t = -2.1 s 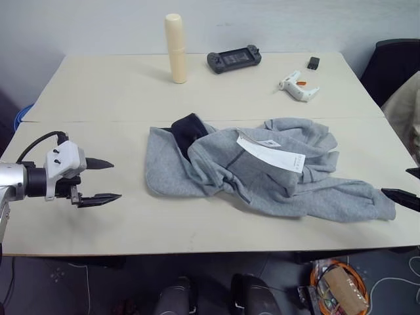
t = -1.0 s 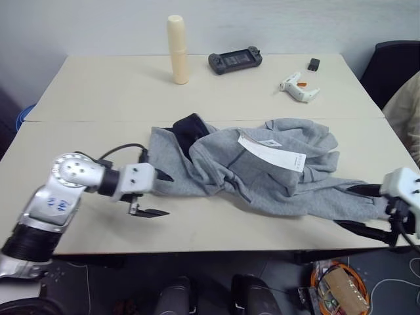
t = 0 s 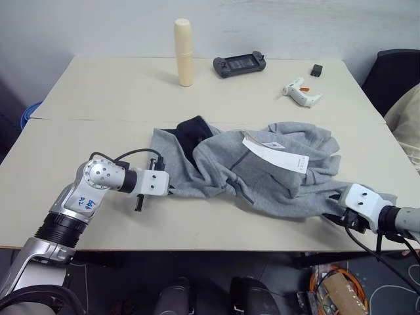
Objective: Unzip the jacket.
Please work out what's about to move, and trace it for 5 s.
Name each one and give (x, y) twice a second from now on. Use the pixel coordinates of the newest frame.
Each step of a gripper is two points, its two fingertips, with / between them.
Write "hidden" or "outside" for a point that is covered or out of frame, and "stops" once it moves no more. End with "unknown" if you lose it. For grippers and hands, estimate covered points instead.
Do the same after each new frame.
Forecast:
gray hooded jacket: (262, 169) (255, 179) (247, 186) (241, 188) (241, 185) (239, 181) (243, 183) (244, 189) (243, 197) (232, 198) (230, 198)
long white paper tag: (276, 157) (279, 168) (277, 180) (272, 189) (272, 190) (272, 189) (274, 192) (264, 207) (243, 230) (240, 241) (235, 246)
small white barcode tag: (265, 144) (268, 149) (269, 156) (269, 160) (270, 160) (270, 160) (272, 164) (265, 180) (252, 203) (247, 212) (243, 213)
left gripper: (175, 188)/(173, 194) (155, 182)/(154, 187) (142, 177)/(141, 182) (139, 174)/(138, 180) (151, 171)/(149, 178) (150, 173)/(148, 179) (150, 173)/(147, 179) (135, 175)/(133, 181) (110, 179)/(109, 184) (94, 188)/(93, 194) (100, 186)/(95, 207)
right gripper: (329, 197)/(322, 214) (336, 250)/(334, 256) (329, 279)/(325, 292) (304, 281)/(297, 307) (329, 159)/(327, 184) (318, 159)/(323, 182) (336, 186)/(337, 191) (344, 221)/(344, 226) (342, 258)/(342, 264) (351, 247)/(351, 253) (342, 227)/(341, 251)

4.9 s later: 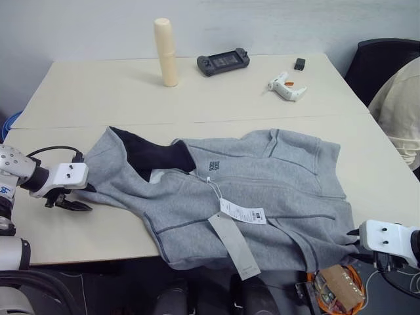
gray hooded jacket: (230, 198) (231, 199) (241, 200) stops
long white paper tag: (235, 245) (233, 251) (239, 251) (239, 251) (244, 251) (244, 251) (244, 251) (245, 253) (279, 230) (308, 185) (298, 188)
small white barcode tag: (243, 212) (244, 215) (252, 216) (253, 217) (261, 215) (265, 217) (266, 219) (262, 217) (270, 210) (283, 173) (273, 171)
left gripper: (97, 191)/(93, 209) (113, 167)/(106, 199) (219, 171)/(201, 201) (238, 200)/(209, 220) (250, 210)/(229, 223) (249, 212)/(234, 221) (249, 209)/(232, 220) (249, 230)/(232, 236) (259, 212)/(255, 215) (281, 176)/(278, 181) (271, 180)/(267, 192)
right gripper: (346, 234)/(347, 255) (322, 198)/(316, 238) (306, 198)/(299, 238) (316, 202)/(302, 241) (316, 200)/(300, 238) (316, 198)/(299, 236) (316, 196)/(299, 234) (316, 198)/(299, 236) (316, 196)/(299, 234) (313, 196)/(296, 233) (311, 194)/(294, 231)

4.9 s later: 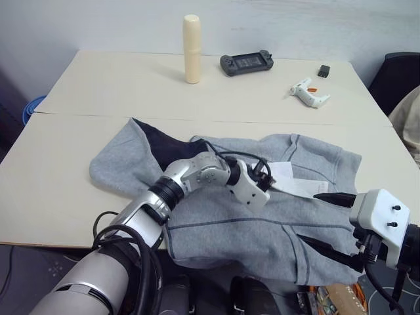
long white paper tag: (299, 188) (294, 187) (290, 186) (289, 180) (283, 173) (286, 171) (292, 173) (298, 176) (316, 174) hidden hidden
small white barcode tag: (273, 171) (271, 171) (270, 171) (268, 171) (264, 167) (264, 166) (266, 167) (270, 167) (291, 157) hidden hidden
left gripper: (276, 181)/(273, 190) (249, 177)/(242, 200) (224, 165)/(215, 196) (217, 151)/(214, 180) (216, 155)/(213, 185) (203, 162)/(201, 187) (216, 171)/(215, 188) (220, 179)/(219, 189) (219, 180)/(218, 188) (212, 180)/(211, 188) (207, 183)/(206, 191)
right gripper: (313, 196)/(296, 234) (302, 187)/(285, 221) (286, 175)/(270, 205) (272, 159)/(256, 186) (266, 149)/(253, 179) (257, 160)/(255, 171) (261, 162)/(260, 169) (266, 161)/(265, 167) (289, 153)/(287, 158) outside (360, 154)/(363, 176)

